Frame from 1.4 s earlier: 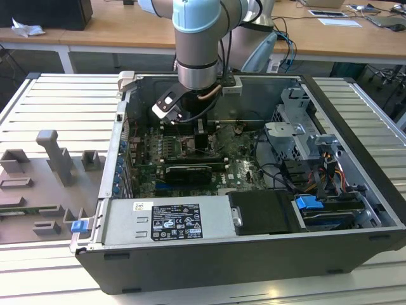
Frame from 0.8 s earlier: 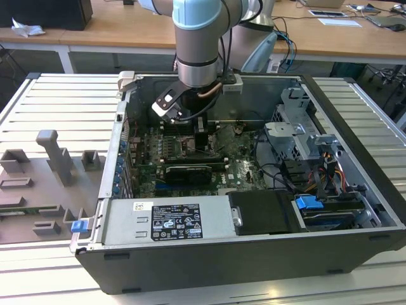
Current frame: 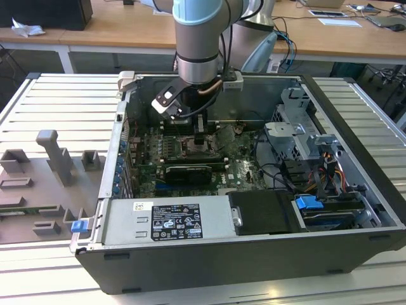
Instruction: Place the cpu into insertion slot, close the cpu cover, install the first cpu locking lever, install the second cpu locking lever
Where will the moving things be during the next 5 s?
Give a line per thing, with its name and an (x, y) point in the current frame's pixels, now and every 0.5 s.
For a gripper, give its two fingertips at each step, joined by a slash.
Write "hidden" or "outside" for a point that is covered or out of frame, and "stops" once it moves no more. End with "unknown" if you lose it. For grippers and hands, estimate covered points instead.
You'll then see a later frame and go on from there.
gripper: (200, 145)/(200, 145) (200, 144)/(200, 143) (200, 143)/(200, 142) (203, 138)/(203, 138) (203, 134)/(203, 134) (209, 134)/(209, 133) (209, 130)/(209, 130) (212, 130)/(212, 130) (217, 128)/(217, 128) (226, 128)/(226, 128) (232, 128)/(232, 128)

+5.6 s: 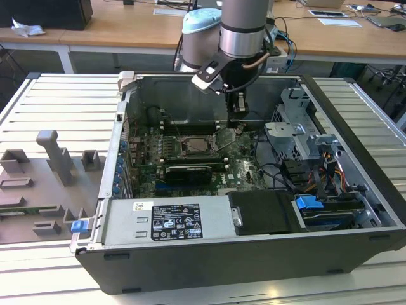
gripper: (233, 129)/(233, 128) (233, 129)/(233, 128) (234, 129)/(234, 128) (236, 129)/(236, 129) (242, 129)/(242, 129) (243, 134)/(243, 133) (241, 134)/(241, 134) (240, 133)/(240, 133) (239, 132)/(239, 132) (235, 132)/(235, 132) (231, 133)/(231, 132)

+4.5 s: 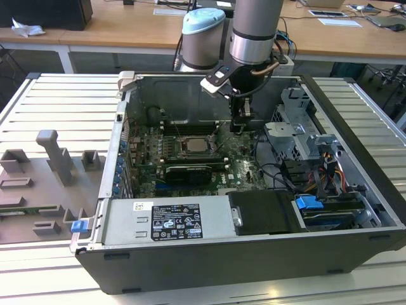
metal CPU cover: (220, 136) (218, 136) (216, 135) (215, 135) (211, 136) (200, 144) stops
gripper: (235, 132)/(235, 132) (231, 133)/(231, 132) (227, 133)/(227, 132) (224, 133)/(224, 133) (219, 134)/(219, 134) (212, 135)/(212, 135) (208, 139)/(208, 139) (205, 140)/(205, 140) (201, 140)/(201, 140) stops

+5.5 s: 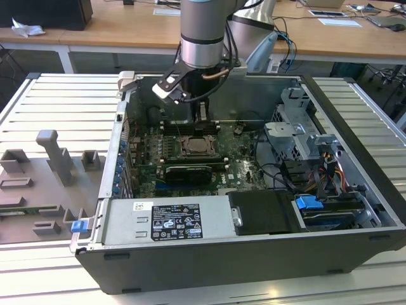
gripper: (198, 137)/(198, 137) (199, 132)/(199, 132) (200, 125)/(200, 124) (200, 113)/(200, 113) stops

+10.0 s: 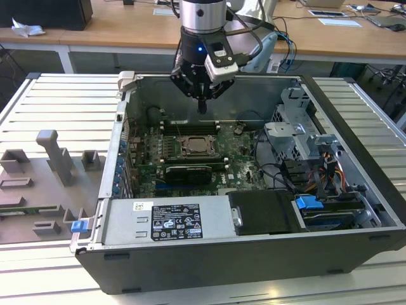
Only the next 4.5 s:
gripper: (203, 114)/(203, 114) (203, 114)/(202, 114) (202, 115)/(202, 115) (196, 115)/(195, 115) (187, 118)/(186, 118) (184, 119)/(184, 119) (176, 120)/(176, 120) (172, 122)/(172, 123) stops

